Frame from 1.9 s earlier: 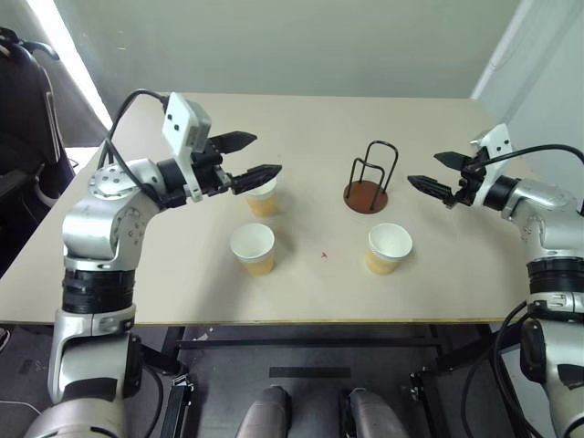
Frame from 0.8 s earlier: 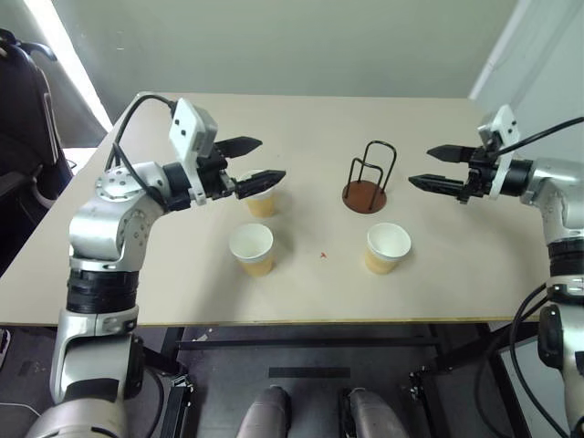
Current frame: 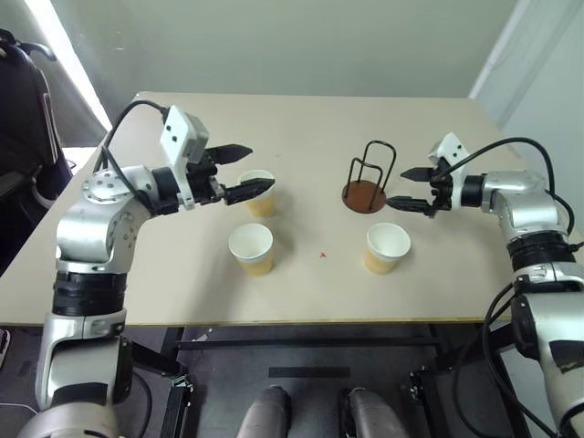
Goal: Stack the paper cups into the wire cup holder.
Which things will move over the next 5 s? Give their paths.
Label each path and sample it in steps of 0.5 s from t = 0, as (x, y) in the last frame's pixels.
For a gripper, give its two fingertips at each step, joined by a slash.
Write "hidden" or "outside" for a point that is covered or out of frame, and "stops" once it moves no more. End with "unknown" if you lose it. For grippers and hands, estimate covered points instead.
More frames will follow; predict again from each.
wire cup holder with wooden base: (369, 180) (369, 180) (369, 180) (370, 182) (344, 172) (330, 204) (319, 221) (321, 226) (323, 232) stops
left gripper: (253, 151)/(276, 181) (251, 151)/(274, 181) (249, 151)/(271, 182) (248, 151)/(271, 182) (255, 157)/(274, 188) (246, 188)/(255, 222) (248, 202)/(254, 237) (247, 204)/(252, 240) (246, 206)/(251, 242) (245, 205)/(250, 242) (247, 192)/(254, 228)
right gripper: (400, 174)/(384, 201) (386, 168)/(370, 195) (374, 166)/(361, 188) (374, 173)/(372, 179) (354, 164)/(352, 171) (341, 196)/(339, 203) (329, 214)/(329, 221) (337, 203)/(335, 224) (345, 193)/(340, 228) (356, 190)/(350, 234) (368, 212)/(368, 256)

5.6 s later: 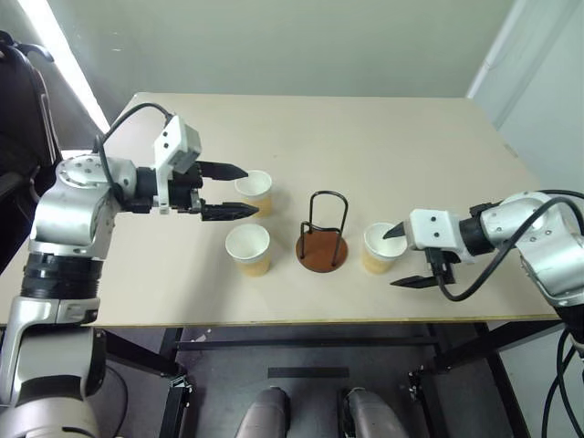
yellow and white paper cup: (387, 247) (391, 238) (397, 225) (362, 204) (337, 193) (327, 216) (323, 232) stops
left gripper: (249, 175)/(259, 210) (252, 183)/(259, 219) (253, 188)/(258, 224) (254, 188)/(258, 224) (255, 188)/(259, 224) (255, 187)/(260, 223) (248, 192)/(252, 230) (239, 223)/(228, 264) (246, 231)/(231, 273) (243, 239)/(226, 279) (243, 249)/(225, 287)
right gripper: (382, 238)/(390, 284) (387, 239)/(389, 269) (394, 235)/(391, 246) (366, 213)/(358, 228) (346, 199)/(338, 218) (331, 206)/(338, 228) (331, 162)/(330, 214) (362, 161)/(360, 214) (398, 179)/(400, 229) (405, 186)/(407, 233) (407, 185)/(408, 233)

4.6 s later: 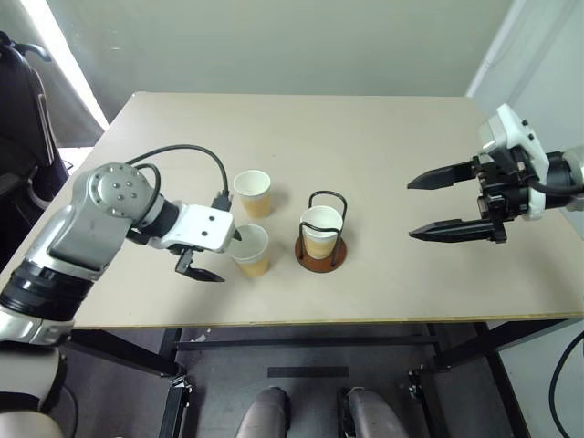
yellow and white paper cup: (251, 249) (246, 248) (242, 234) (255, 196) (275, 173) (300, 172) (313, 181) (316, 186) (319, 192) (318, 200) (328, 224)
left gripper: (242, 241)/(225, 280) (242, 250)/(227, 281) (241, 246)/(238, 252) (254, 210)/(252, 216) (269, 187)/(271, 194) (291, 186)/(294, 194) (304, 194)/(306, 202) (306, 198)/(308, 206) (310, 203)/(312, 212) (310, 212)/(311, 220) (322, 203)/(306, 232)
right gripper: (407, 187)/(408, 234) (407, 186)/(408, 233) (409, 185)/(408, 232) (403, 178)/(403, 224) (386, 177)/(385, 226) (385, 182)/(383, 231) (391, 183)/(386, 230) stops

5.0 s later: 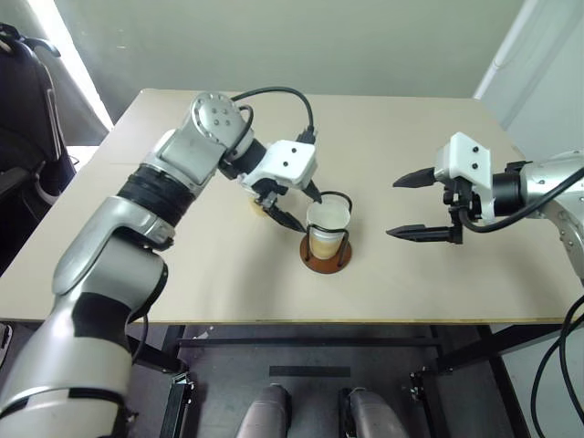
yellow and white paper cup: (257, 193) (257, 193) (257, 193) (259, 193) (261, 193) (282, 172) (318, 147) (325, 166) (328, 188) (330, 206) (331, 220)
left gripper: (322, 203)/(306, 232) (304, 188)/(289, 224) (277, 177)/(267, 214) (268, 179)/(258, 214) (263, 190)/(256, 212) (281, 181)/(279, 188) (312, 157)/(314, 166) (317, 175)/(319, 184) (318, 190)/(318, 202) (320, 197)/(314, 215) (328, 195)/(312, 225)
right gripper: (392, 185)/(385, 232) (392, 182)/(386, 230) (391, 178)/(387, 228) (394, 179)/(391, 230) (399, 181)/(396, 231) (410, 179)/(406, 229) (419, 178)/(414, 227) (411, 180)/(406, 229) (407, 182)/(401, 231) stops

